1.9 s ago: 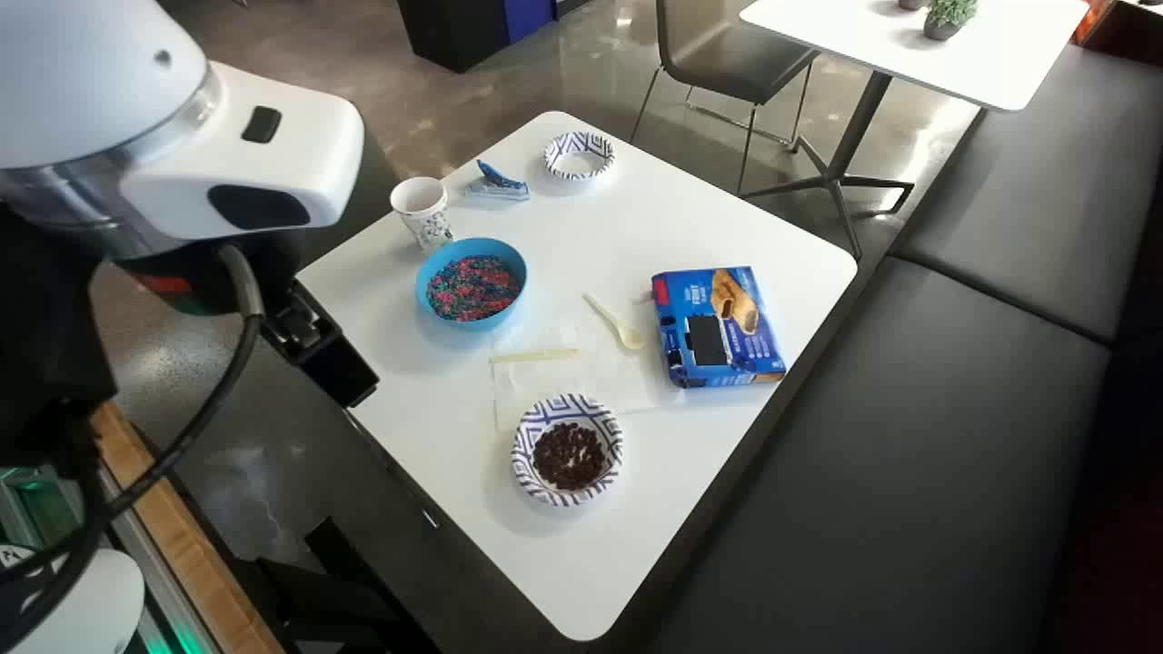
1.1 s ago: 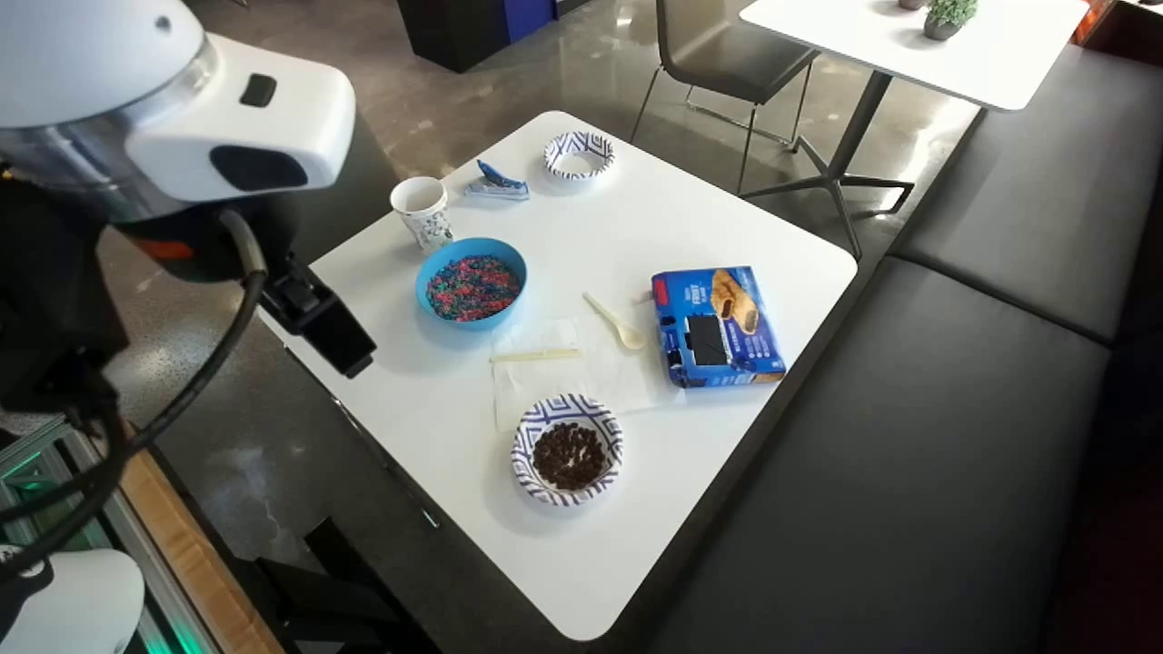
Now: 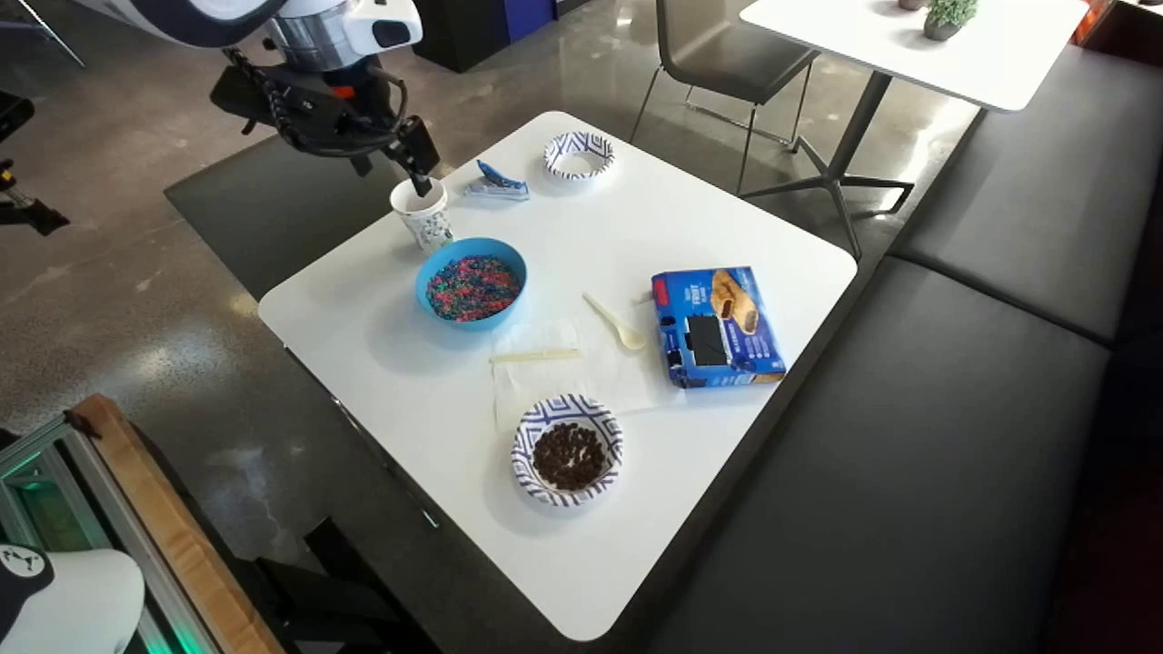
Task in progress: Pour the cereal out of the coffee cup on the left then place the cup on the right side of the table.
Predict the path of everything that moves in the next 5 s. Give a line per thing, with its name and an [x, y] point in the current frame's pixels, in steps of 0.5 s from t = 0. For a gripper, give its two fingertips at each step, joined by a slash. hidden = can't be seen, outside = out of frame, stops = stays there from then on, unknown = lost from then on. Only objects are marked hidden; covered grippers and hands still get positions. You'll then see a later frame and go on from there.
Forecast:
white patterned paper cup: [423, 213] [423, 213] [423, 213] [423, 213] [423, 213] [426, 211] [429, 209] [426, 198] [423, 185] [422, 174] [420, 163]
gripper: [425, 193]/[369, 176] [428, 186]/[378, 170] [432, 185]/[381, 170] [439, 192]/[390, 177] [453, 201]/[415, 189] [450, 199]/[438, 196] [449, 197]/[447, 197] [445, 186]/[443, 185] [445, 171]/[443, 171] [437, 135]/[435, 134] [441, 144]/[439, 144]

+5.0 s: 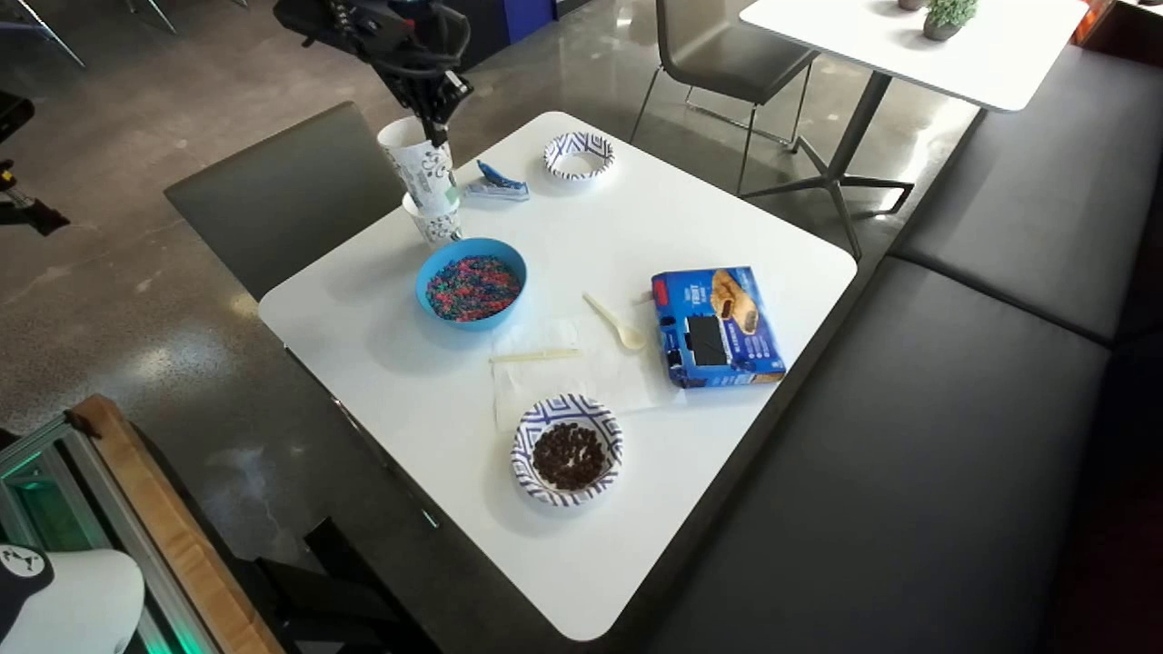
white patterned paper cup: [420, 163] [420, 192] [446, 217] [465, 233] [469, 241] [461, 246] [463, 250] [470, 250] [475, 247] [479, 244] [484, 234]
gripper: [441, 144]/[439, 144] [424, 156]/[422, 156] [444, 176]/[443, 177] [460, 190]/[459, 192] [461, 201]/[461, 202] [453, 201]/[452, 202] [445, 207]/[445, 208] [460, 216]/[460, 217] [444, 201]/[444, 203] [459, 200]/[459, 202] [473, 203]/[473, 205]

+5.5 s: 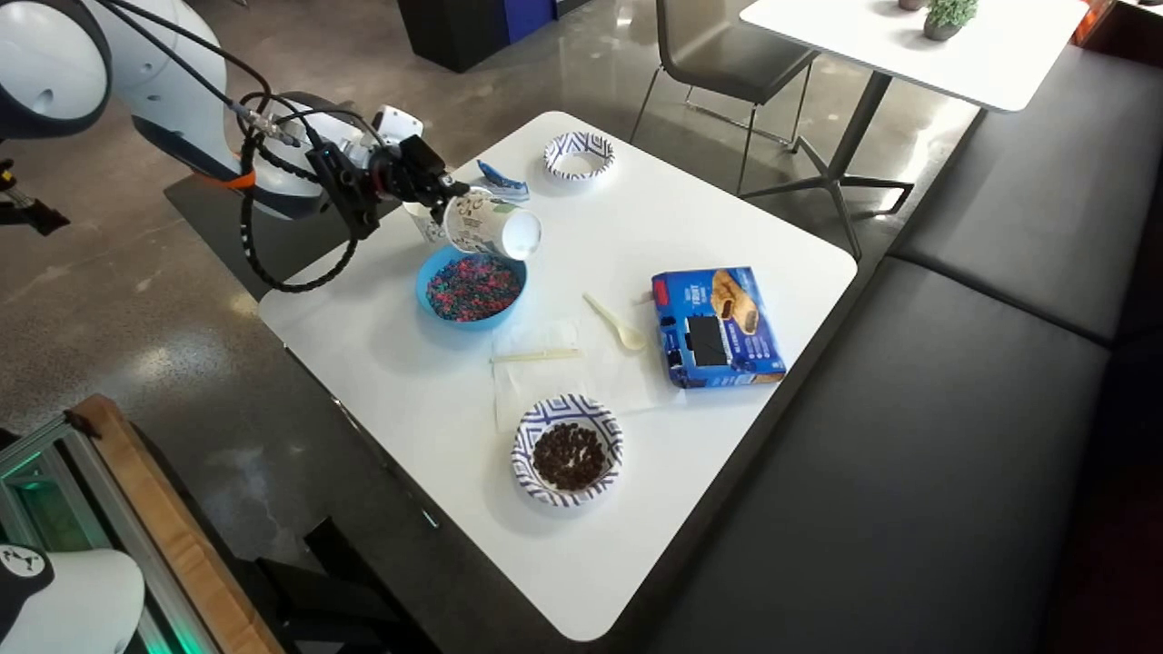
white patterned paper cup: [489, 225] [485, 222] [501, 205] [544, 169] [571, 154] [571, 171] [569, 186] [564, 195] [564, 197] [578, 182] [586, 174]
gripper: [466, 189]/[467, 191] [458, 192]/[459, 194] [455, 156]/[456, 158] [507, 76]/[507, 79] [564, 123]/[564, 125] [561, 133]/[560, 134] [579, 152]/[578, 152] [586, 186]/[585, 186] [580, 193]/[579, 192] [598, 175]/[597, 173] [609, 171]/[597, 165]

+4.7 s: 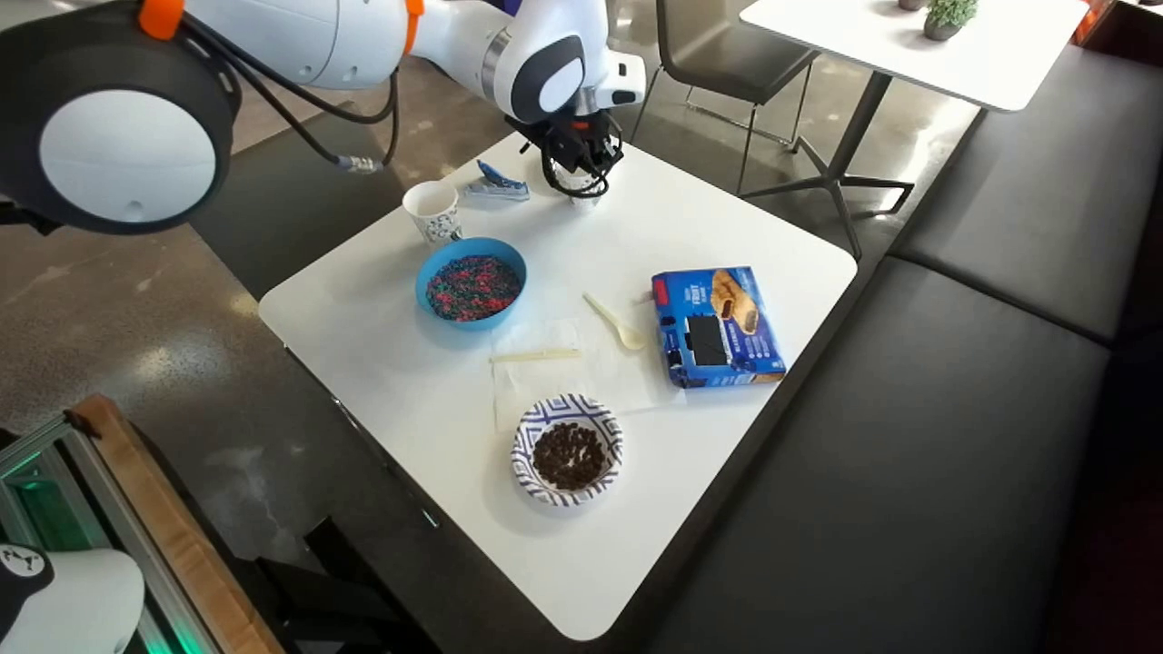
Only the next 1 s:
gripper: [597, 176]/[596, 175] [629, 125]/[603, 115] [621, 68]/[562, 64]

